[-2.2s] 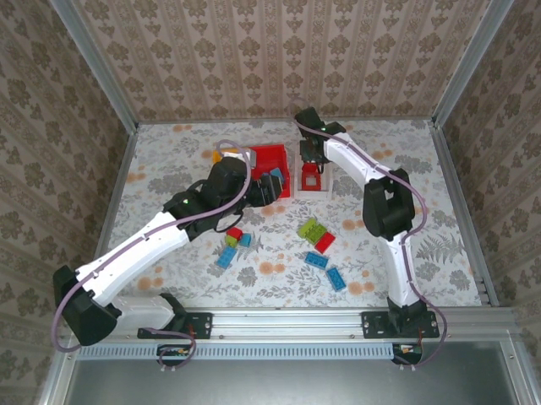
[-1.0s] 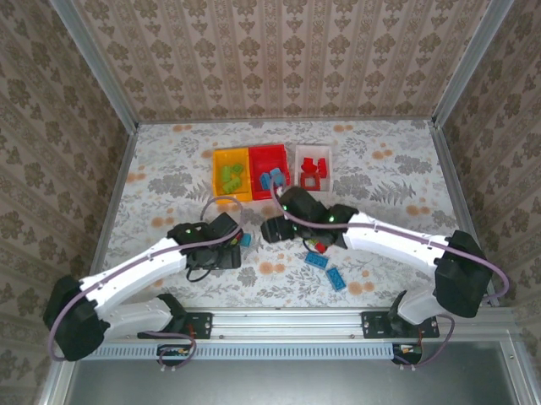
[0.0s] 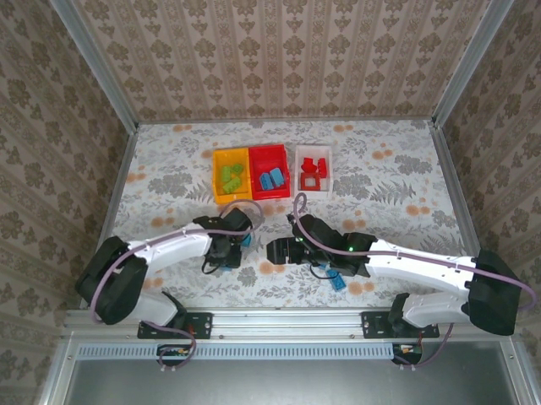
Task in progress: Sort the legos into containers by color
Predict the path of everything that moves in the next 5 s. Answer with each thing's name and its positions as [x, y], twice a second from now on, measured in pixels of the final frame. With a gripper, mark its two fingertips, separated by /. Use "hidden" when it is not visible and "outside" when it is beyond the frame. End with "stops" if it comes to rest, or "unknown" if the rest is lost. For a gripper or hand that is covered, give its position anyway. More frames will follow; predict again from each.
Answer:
long blue lego brick: [227, 260] hidden [263, 166] [263, 166] [263, 165] [263, 165] [263, 165] [263, 165] hidden hidden hidden
long red lego brick: hidden [325, 242] [325, 242] [325, 242] [325, 242] [325, 242] hidden hidden hidden hidden [320, 168]
robot's left gripper: [223, 261]/[232, 262] [239, 199]/[249, 198] [261, 161]/[269, 161] [257, 164]/[273, 163] [248, 154]/[268, 151] [249, 217]/[269, 216] [253, 234]/[273, 235] [254, 234]/[273, 234] [263, 231]/[283, 232] [270, 191]/[291, 190] [267, 177]/[287, 174]
robot's right gripper: [270, 249]/[290, 247] [288, 188]/[307, 192] [295, 163]/[314, 170] [293, 166]/[312, 173] [301, 177]/[321, 181] [315, 229]/[336, 232] [312, 246]/[333, 249] [318, 244]/[335, 248] [329, 240]/[337, 242] [320, 177]/[329, 179] [313, 162]/[326, 164]

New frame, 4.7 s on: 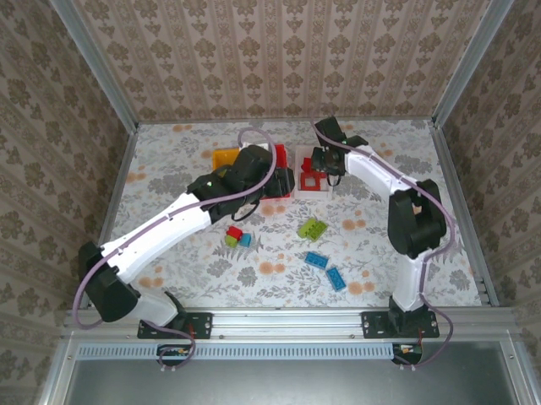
small green lego brick: [231, 240] hidden hidden hidden hidden hidden hidden hidden hidden [241, 188] [241, 188]
robot's left gripper: [268, 180]/[288, 178] [260, 184]/[281, 182] [215, 235]/[238, 231] [213, 253]/[237, 254] [220, 247]/[236, 249] [226, 245]/[236, 246] [224, 229]/[233, 229] [225, 184]/[234, 183] [227, 187]/[239, 185] [222, 183]/[240, 179] [256, 235]/[277, 236]
robot's right gripper: [317, 165]/[326, 167] [309, 160]/[326, 164] [284, 172]/[304, 172] [278, 254]/[295, 251] [275, 250]/[292, 249] [275, 250]/[292, 249] [271, 239]/[287, 237] [266, 197]/[284, 198] [266, 199]/[283, 200] [286, 217]/[306, 218] [327, 272]/[351, 272]

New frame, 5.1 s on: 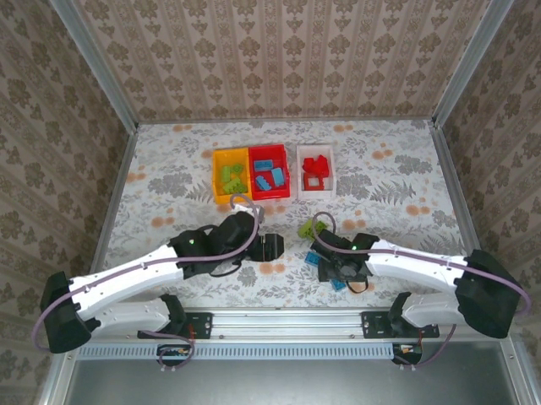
long blue lego brick: [336, 278] [336, 279] [309, 238] [281, 196] [270, 180] stops
robot's left gripper: [259, 242]/[280, 243] [259, 241]/[280, 242] [225, 192]/[247, 186] [227, 188]/[249, 181] [226, 201]/[247, 194] [217, 230]/[236, 223] [266, 232]/[288, 236] [284, 233]/[303, 245] [298, 230]/[307, 237] [285, 231]/[292, 235] [227, 190]/[235, 189]
robot's right gripper: [326, 273]/[350, 273] [331, 274]/[340, 273] [279, 202]/[288, 202] [267, 173]/[275, 172] [259, 177]/[276, 175] [264, 171]/[282, 168] [324, 221]/[343, 221] [336, 223]/[355, 227] [335, 225]/[355, 228] [331, 225]/[349, 228] [278, 215]/[295, 213]

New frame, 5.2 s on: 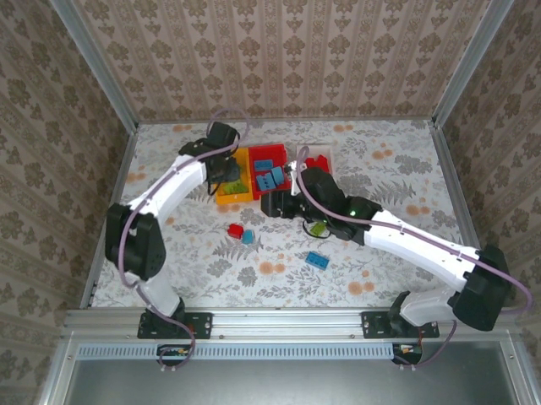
long blue lego brick: [316, 260] [316, 260] hidden hidden hidden hidden hidden hidden [265, 166] stops
robot's left gripper: [222, 176]/[230, 175] [224, 177]/[235, 176] [227, 171]/[247, 169] [248, 230]/[270, 231] [249, 234]/[270, 234] [236, 226]/[257, 224] [226, 194]/[247, 189] [234, 200]/[255, 196] [273, 229]/[294, 237] [304, 228]/[323, 242] [315, 228]/[322, 234]
robot's right gripper: [263, 199]/[280, 196] [263, 198]/[281, 196] [287, 220]/[308, 218] [308, 260]/[334, 254] [313, 263]/[328, 258] [294, 231]/[302, 229] [263, 174]/[271, 173] [262, 165]/[278, 165] [301, 178]/[320, 178] [351, 226]/[372, 231] [355, 232]/[377, 238]

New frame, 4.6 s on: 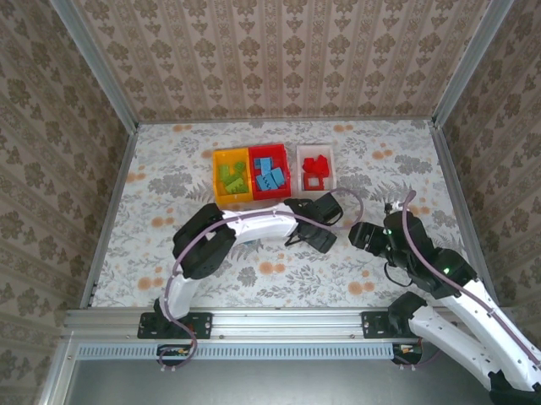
robot's left gripper: [305, 228]/[324, 242] [315, 228]/[322, 233] [260, 189]/[269, 190] [224, 174]/[232, 173] [221, 174]/[236, 174] [217, 163]/[239, 161] [172, 234]/[193, 224] [169, 252]/[188, 241] [199, 234]/[217, 224] [269, 198]/[291, 197] [276, 199]/[298, 201]
robot's right gripper: [354, 229]/[375, 235] [355, 232]/[376, 238] [318, 231]/[338, 232] [264, 208]/[284, 206] [263, 209]/[284, 207] [256, 229]/[277, 219] [231, 238]/[249, 221] [234, 236]/[242, 227] [246, 214]/[254, 208] [314, 179]/[324, 179] [308, 181]/[323, 182]

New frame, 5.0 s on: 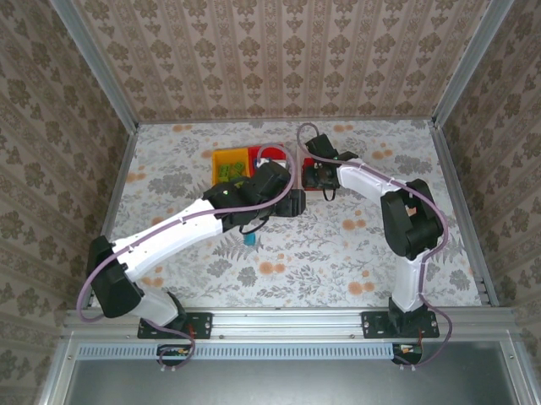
small blue lego brick: [249, 239] hidden hidden hidden [250, 240] [254, 231] hidden [266, 177] stops
robot's left gripper: [277, 199]/[299, 200] [242, 224]/[267, 225] [226, 241]/[251, 242] [234, 241]/[256, 242] [245, 237]/[254, 237] [258, 205]/[266, 205] [264, 171]/[273, 172] [261, 170]/[277, 171] [198, 171]/[230, 164] [147, 213]/[177, 206] [158, 206]/[187, 202]
robot's right gripper: [308, 181]/[323, 182] [306, 161]/[325, 162] [299, 235]/[318, 232] [303, 242]/[321, 240] [301, 239]/[319, 238] [300, 228]/[319, 227] [301, 189]/[320, 191] [300, 189]/[319, 192] [331, 181]/[362, 188] [368, 195]/[400, 200] [366, 194]/[397, 195]

